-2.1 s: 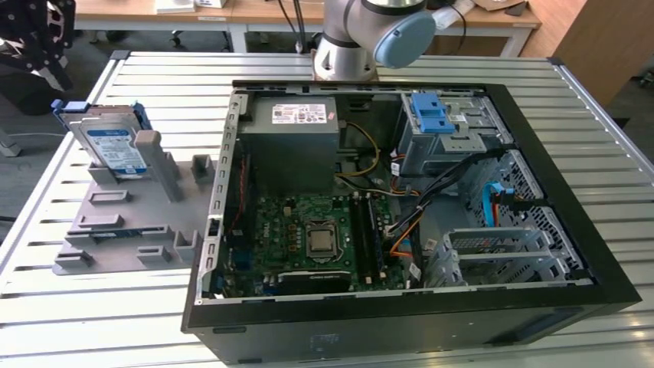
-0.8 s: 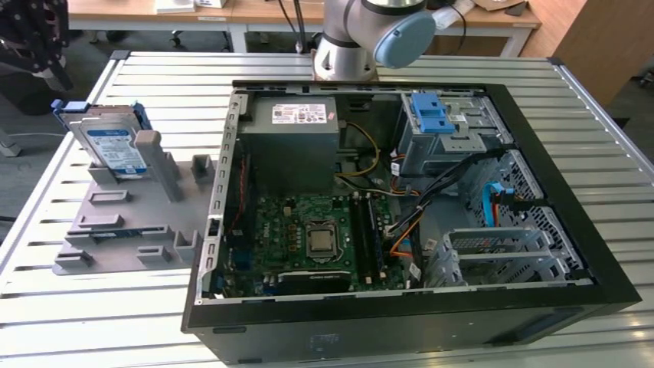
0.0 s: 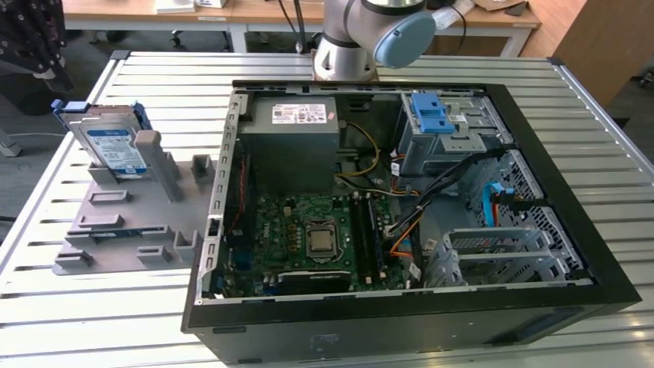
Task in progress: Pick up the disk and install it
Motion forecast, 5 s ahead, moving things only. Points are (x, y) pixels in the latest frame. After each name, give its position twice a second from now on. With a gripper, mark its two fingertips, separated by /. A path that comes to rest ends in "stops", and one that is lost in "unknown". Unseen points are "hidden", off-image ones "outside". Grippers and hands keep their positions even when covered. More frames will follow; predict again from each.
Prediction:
gripper: (69, 94)/(68, 94) (69, 94)/(68, 94) (70, 93)/(67, 96) (74, 87)/(62, 102) (77, 82)/(59, 105) (78, 86)/(60, 109) (80, 90)/(62, 113) (81, 95)/(64, 117) (83, 98)/(66, 120) stops

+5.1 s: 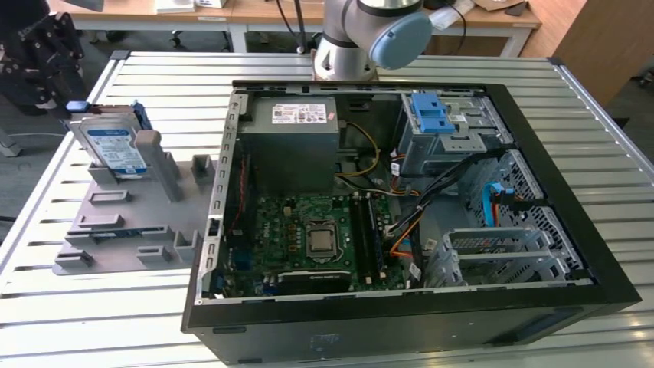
gripper: (86, 100)/(69, 122) (87, 102)/(71, 125) (89, 106)/(73, 128) (91, 109)/(74, 131) (92, 111)/(76, 133) (95, 115)/(79, 137) (96, 118)/(81, 140) (97, 119)/(82, 141) (96, 120)/(83, 142) (97, 121)/(83, 144) (96, 126)/(86, 142)

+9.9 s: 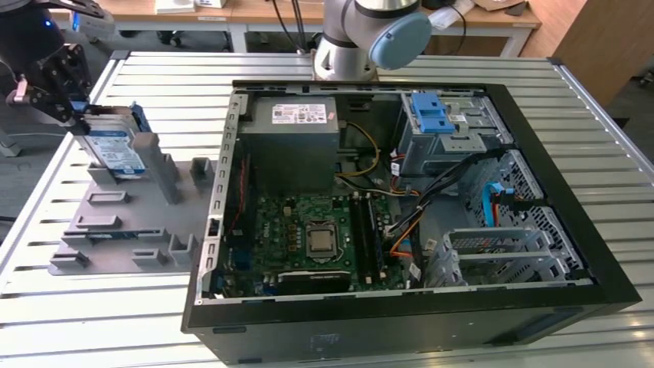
hard disk in blue caddy: (109, 142) (109, 142) (109, 142) (109, 142) (109, 142) (109, 142) (108, 140) (107, 138) (105, 134) (104, 131) (102, 128)
gripper: (94, 126)/(86, 138) (95, 124)/(85, 139) (95, 125)/(85, 140) (94, 127)/(87, 139) (94, 127)/(87, 139) (94, 127)/(87, 139) (94, 126)/(86, 138) (91, 122)/(83, 134) (89, 119)/(81, 131) (87, 116)/(79, 128) (84, 112)/(76, 124)

